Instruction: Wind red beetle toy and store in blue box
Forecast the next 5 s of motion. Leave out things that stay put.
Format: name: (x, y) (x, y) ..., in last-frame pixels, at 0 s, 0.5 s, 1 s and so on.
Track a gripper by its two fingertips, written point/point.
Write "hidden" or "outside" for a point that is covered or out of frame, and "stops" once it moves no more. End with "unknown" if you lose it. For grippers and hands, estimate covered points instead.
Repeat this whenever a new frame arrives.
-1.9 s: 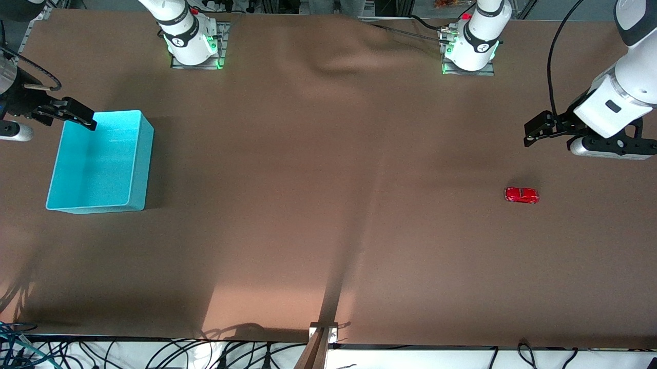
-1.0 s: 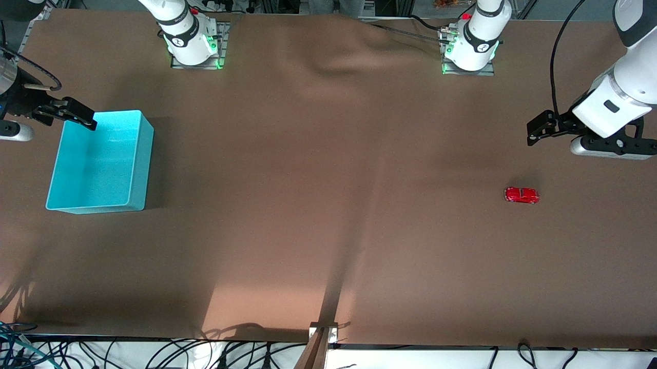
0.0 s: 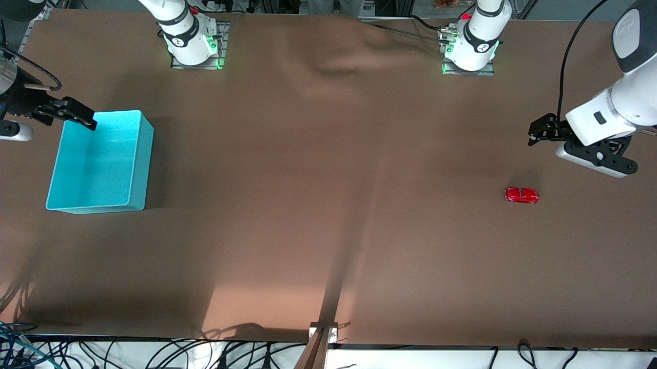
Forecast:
red beetle toy car: (521, 195) (521, 195) (521, 195) (521, 195) (521, 195) (521, 195) (521, 195) (524, 195) (533, 194) (546, 193) (556, 192)
robot's left gripper: (534, 142)/(570, 156) (539, 149)/(570, 170) (533, 169)/(553, 194) (528, 179)/(537, 206) (520, 182)/(521, 207) (527, 182)/(524, 207) (524, 189)/(523, 201) (527, 188)/(526, 200) (535, 187)/(536, 199) (551, 186)/(552, 199) (559, 186)/(560, 198)

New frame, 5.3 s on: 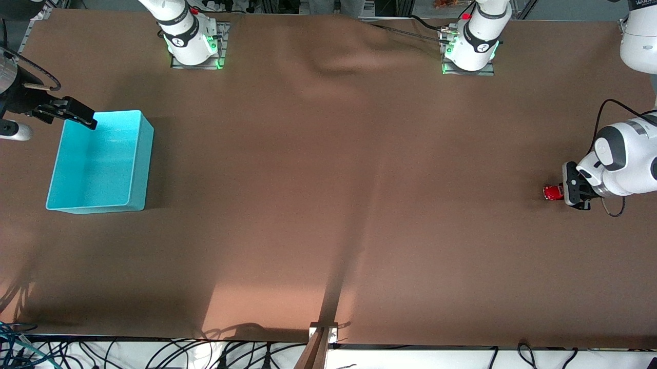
red beetle toy car: (560, 192) (562, 192) (564, 192) (549, 192) (531, 193) (420, 193) (291, 195) (206, 196) (163, 198) stops
robot's left gripper: (562, 186)/(563, 198) (565, 186)/(566, 198) (566, 186)/(566, 198) (562, 184)/(562, 201) (561, 183)/(562, 208) (564, 188)/(565, 214) (577, 199)/(585, 226) (598, 203)/(612, 231) (593, 194)/(616, 224) (574, 177)/(607, 201) (554, 161)/(590, 175)
robot's right gripper: (54, 120)/(92, 125) (54, 120)/(92, 125) (54, 120)/(92, 125) (54, 120)/(92, 125) (54, 120)/(92, 125) (54, 120)/(92, 125) (54, 120)/(92, 125) (54, 120)/(93, 125) (57, 121)/(95, 126) (75, 143)/(111, 129) (103, 175)/(124, 148)

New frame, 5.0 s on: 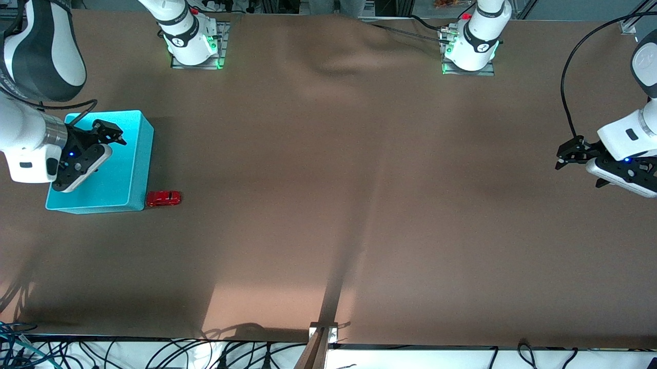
red beetle toy car: (163, 198) (163, 198) (163, 198) (163, 198) (164, 197) (164, 197) (160, 198) (133, 184) (102, 147) (96, 132) (103, 134)
robot's left gripper: (554, 161)/(590, 175) (540, 134)/(579, 143) (542, 125)/(581, 133) (542, 123)/(582, 132) (539, 122)/(579, 131) (543, 119)/(584, 128) (543, 128)/(584, 137) (550, 128)/(592, 137) stops
robot's right gripper: (103, 175)/(124, 148) (134, 198)/(143, 169) (154, 204)/(159, 177) (159, 209)/(162, 183) (163, 207)/(165, 185) (165, 204)/(166, 191) (156, 207)/(157, 193) (122, 183)/(123, 167) (89, 144)/(91, 127) (94, 138)/(97, 124) (99, 143)/(100, 130)

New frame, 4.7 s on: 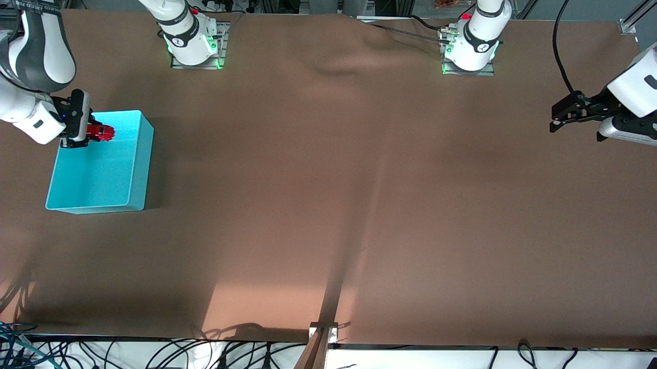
red beetle toy car: (99, 132) (106, 135) (113, 136) (119, 137) stops
robot's right gripper: (100, 140)/(102, 126) (103, 143)/(104, 130) (116, 142)/(117, 130) (117, 146)/(119, 125) (101, 161)/(103, 133) (79, 159)/(88, 129) (44, 137)/(72, 115) (49, 124)/(86, 119) (65, 105)/(104, 106) (64, 96)/(103, 97) (56, 117)/(95, 118)

